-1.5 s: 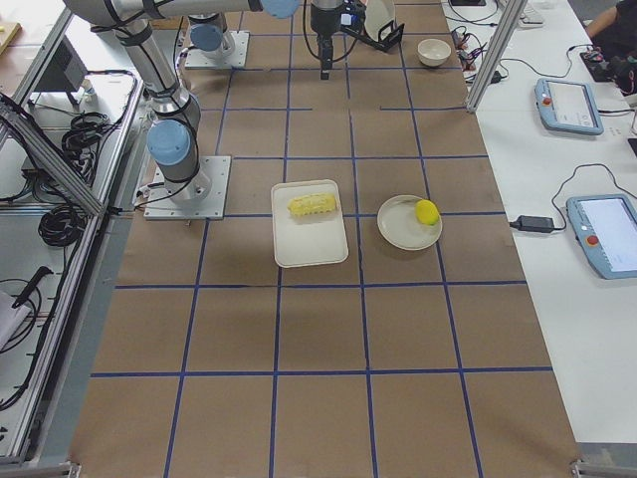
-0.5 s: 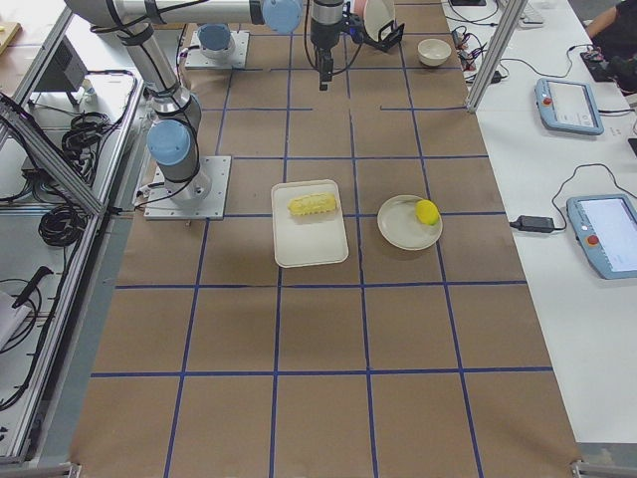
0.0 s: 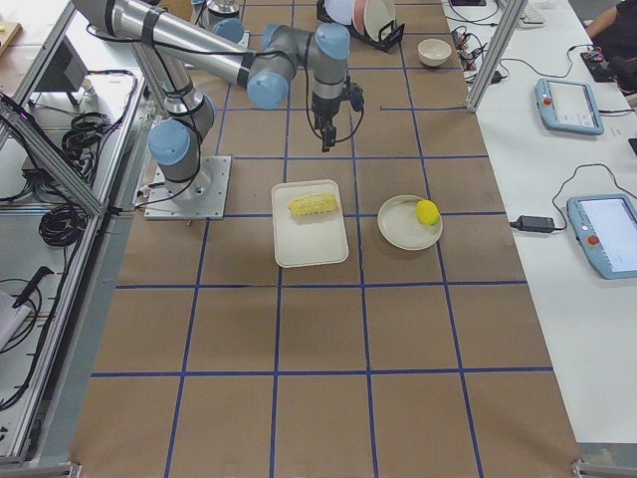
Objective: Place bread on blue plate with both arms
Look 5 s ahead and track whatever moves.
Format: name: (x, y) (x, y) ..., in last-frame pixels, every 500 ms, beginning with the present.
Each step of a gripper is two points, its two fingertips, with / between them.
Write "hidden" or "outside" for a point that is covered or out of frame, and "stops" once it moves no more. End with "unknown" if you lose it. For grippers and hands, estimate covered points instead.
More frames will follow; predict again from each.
yellow ridged bread: (313, 204) (312, 204) (311, 204) (310, 202) (308, 193) (306, 180) (312, 140) (317, 100) (319, 69) (317, 57) (317, 57)
blue plate: (339, 9) (339, 9) (339, 9) (339, 9) (339, 9) (339, 9) hidden hidden hidden (353, 26) (367, 66)
left gripper: (325, 151)/(326, 143) (323, 176)/(324, 167) (320, 200)/(321, 190) (317, 213)/(317, 203) (314, 201)/(314, 193) (311, 184)/(311, 178) (316, 144)/(317, 138) (322, 105)/(322, 98) (323, 74)/(324, 67) (321, 62)/(322, 56) (320, 62)/(321, 56)

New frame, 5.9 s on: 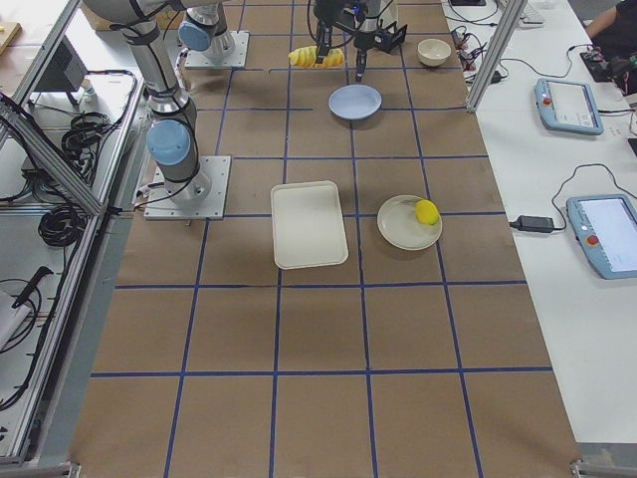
yellow ridged bread: (317, 57) (315, 62) (333, 72) (352, 81) (362, 90) (370, 99) (370, 107) stops
left gripper: (320, 63)/(320, 56) (318, 67)/(320, 61) (337, 76)/(337, 70) (358, 85)/(356, 79) (367, 93)/(365, 87) (376, 100)/(374, 94) (380, 94)/(377, 87) (365, 94)/(364, 87) (350, 94)/(350, 86) (335, 91)/(335, 83) (321, 88)/(321, 81)
right gripper: (358, 82)/(359, 77) (361, 58)/(361, 53) (356, 43)/(356, 38) (350, 29)/(350, 25) (338, 27)/(338, 23) (327, 25)/(327, 21) (325, 23)/(325, 19) outside outside outside outside

